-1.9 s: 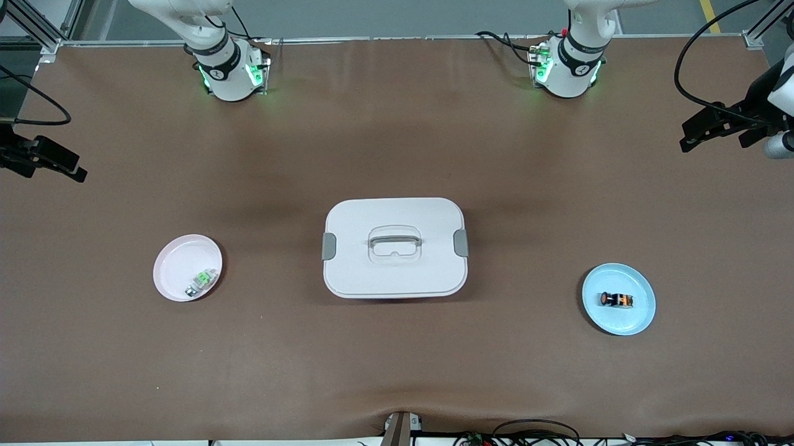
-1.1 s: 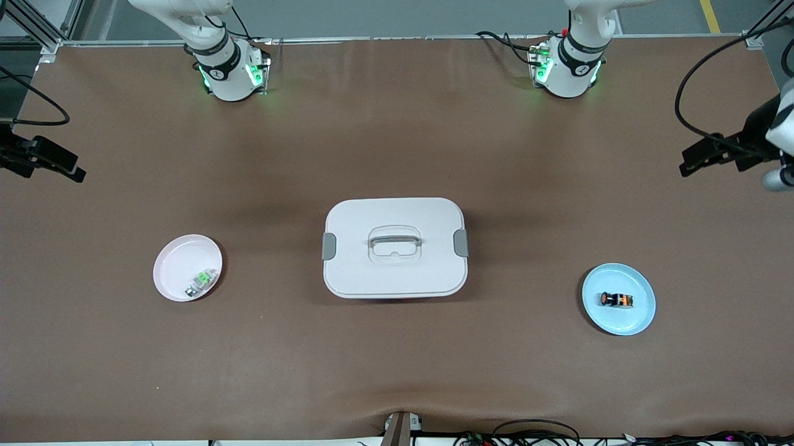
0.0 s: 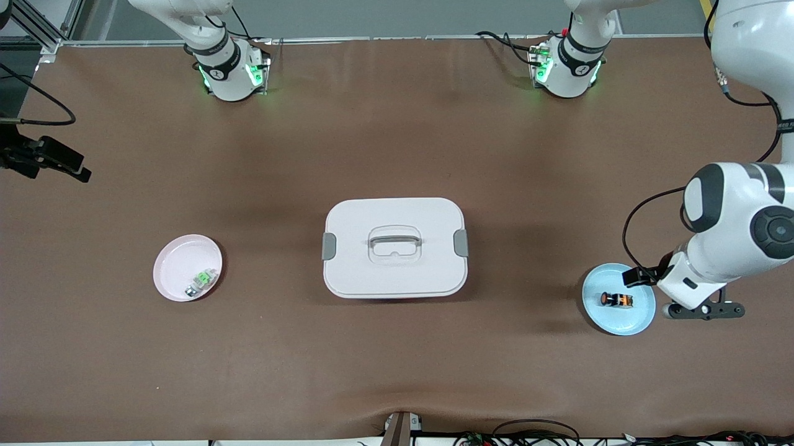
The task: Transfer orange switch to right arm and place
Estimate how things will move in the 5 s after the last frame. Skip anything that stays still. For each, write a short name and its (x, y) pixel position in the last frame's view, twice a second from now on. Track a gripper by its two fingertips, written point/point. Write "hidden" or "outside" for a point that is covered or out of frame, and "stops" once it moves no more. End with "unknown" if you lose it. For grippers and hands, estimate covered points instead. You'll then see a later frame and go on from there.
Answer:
orange and black switch: (617, 300) (617, 300) (617, 300) (617, 300) (617, 300) (616, 299) (613, 302) (601, 300) (576, 278) (535, 246) (488, 207)
robot's left gripper: (629, 284)/(670, 283) (611, 293)/(648, 292) (612, 298)/(647, 298) (609, 300)/(644, 301) (601, 302)/(635, 304) (603, 302)/(629, 305) (603, 305)/(629, 307) (590, 309)/(616, 311) (567, 283)/(593, 280) (528, 252)/(555, 243) (480, 212)/(506, 199)

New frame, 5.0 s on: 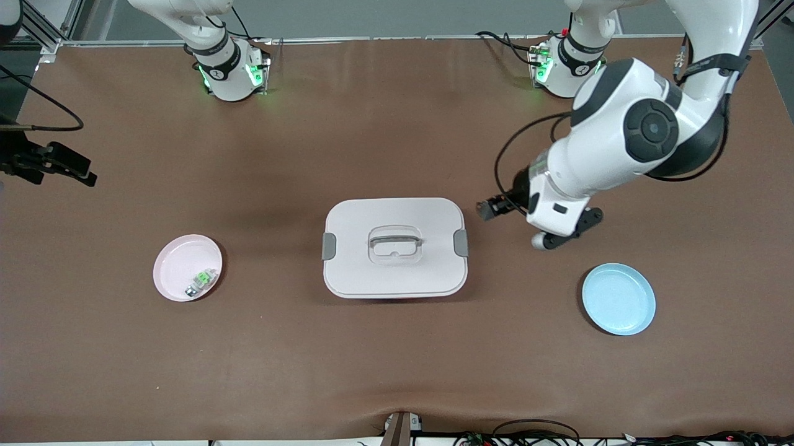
orange and black switch: (490, 208) (455, 180) (415, 154) (393, 154) (374, 156) stops
robot's left gripper: (484, 214)/(510, 201) (448, 188)/(472, 171) (408, 165)/(430, 144) (386, 166)/(405, 143) (369, 172)/(385, 146) stops
robot's right gripper: (42, 179)/(92, 181) (77, 183)/(119, 183) (125, 167)/(159, 172) (179, 150)/(203, 159) (254, 124)/(274, 134) (308, 121)/(330, 126) (328, 130)/(353, 132) (340, 147)/(368, 147) (350, 152)/(379, 151) (356, 154)/(385, 153) (359, 155)/(387, 154)

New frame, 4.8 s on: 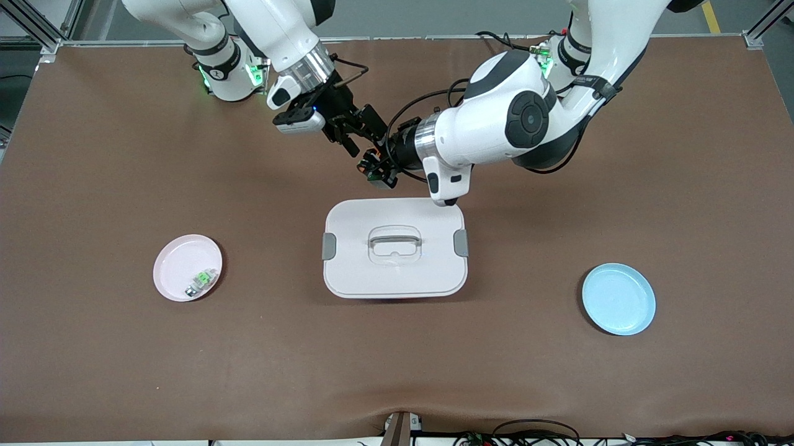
orange and black switch: (372, 157) (372, 158) (373, 161) (375, 166) (355, 177) (315, 195) (247, 215) (193, 232) (172, 241) (175, 246) (180, 254)
robot's left gripper: (367, 172)/(382, 146) (367, 172)/(382, 146) (368, 173)/(383, 147) (368, 180)/(388, 144) (404, 197)/(424, 161) (468, 220)/(489, 185) (546, 247)/(570, 215) (617, 256)/(648, 231) (663, 242)/(707, 225) (688, 214)/(739, 203) (687, 207)/(741, 200)
robot's right gripper: (358, 155)/(387, 154) (372, 156)/(386, 156) (374, 157)/(386, 157) (376, 159)/(388, 159) (360, 172)/(376, 169) (305, 195)/(321, 188) (237, 224)/(251, 213) (181, 238)/(190, 224) (164, 251)/(171, 237) (170, 255)/(176, 241) (173, 263)/(178, 250)

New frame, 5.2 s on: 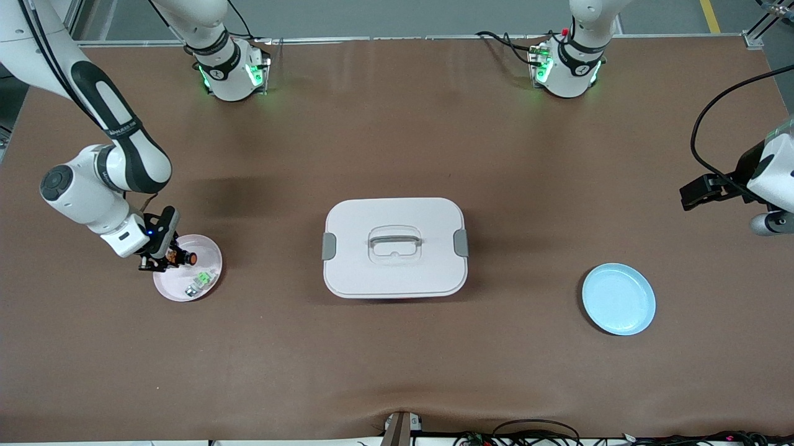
robot's left gripper: (686, 206)/(741, 199) (673, 199)/(728, 193) (666, 174)/(721, 169) (660, 150)/(716, 148) (659, 147)/(712, 146) (661, 143)/(713, 142) (656, 141)/(708, 140) (661, 140)/(715, 139) (670, 150)/(724, 148) stops
robot's right gripper: (175, 267)/(179, 254) (172, 267)/(177, 254) (173, 268)/(178, 255) (171, 273)/(182, 250) (163, 274)/(178, 244) (136, 268)/(154, 235) (71, 263)/(100, 229) (58, 233)/(102, 219) (46, 199)/(89, 213) (53, 192)/(93, 204) (31, 193)/(81, 189)

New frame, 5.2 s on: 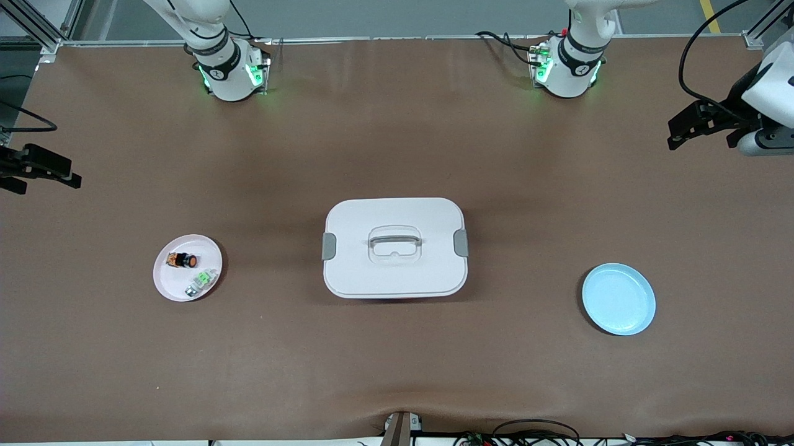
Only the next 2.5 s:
robot's right gripper: (28, 189)/(78, 183) (35, 184)/(87, 179) (38, 181)/(91, 179) (38, 174)/(91, 171) stops

